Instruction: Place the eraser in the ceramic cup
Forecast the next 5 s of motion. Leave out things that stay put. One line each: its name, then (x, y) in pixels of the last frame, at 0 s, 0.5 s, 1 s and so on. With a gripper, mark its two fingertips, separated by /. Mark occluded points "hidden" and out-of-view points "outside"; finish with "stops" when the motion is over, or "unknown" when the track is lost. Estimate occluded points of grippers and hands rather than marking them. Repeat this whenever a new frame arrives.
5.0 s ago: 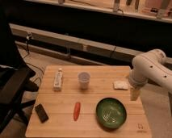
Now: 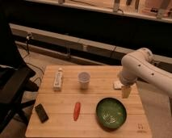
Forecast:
robot gripper with tan fingers: (125, 98)/(118, 76) (120, 97)/(111, 77) (114, 97)/(105, 78) (109, 97)/(98, 79) (104, 96)/(91, 80) (99, 96)/(84, 81) (94, 96)/(78, 82) (88, 95)/(71, 83) (83, 95)/(64, 84) (78, 95)/(57, 84) (73, 95)/(51, 85)

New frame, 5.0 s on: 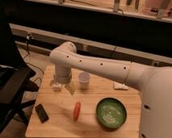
robot gripper with tan fingers: (73, 95)/(51, 85) (70, 96)/(48, 87) (68, 97)/(46, 89) (66, 98)/(44, 91) (64, 99)/(42, 93) (62, 100)/(40, 95) (60, 102)/(38, 96) (58, 103)/(35, 98) (56, 104)/(33, 100) (54, 105)/(31, 102) (52, 106)/(29, 104)

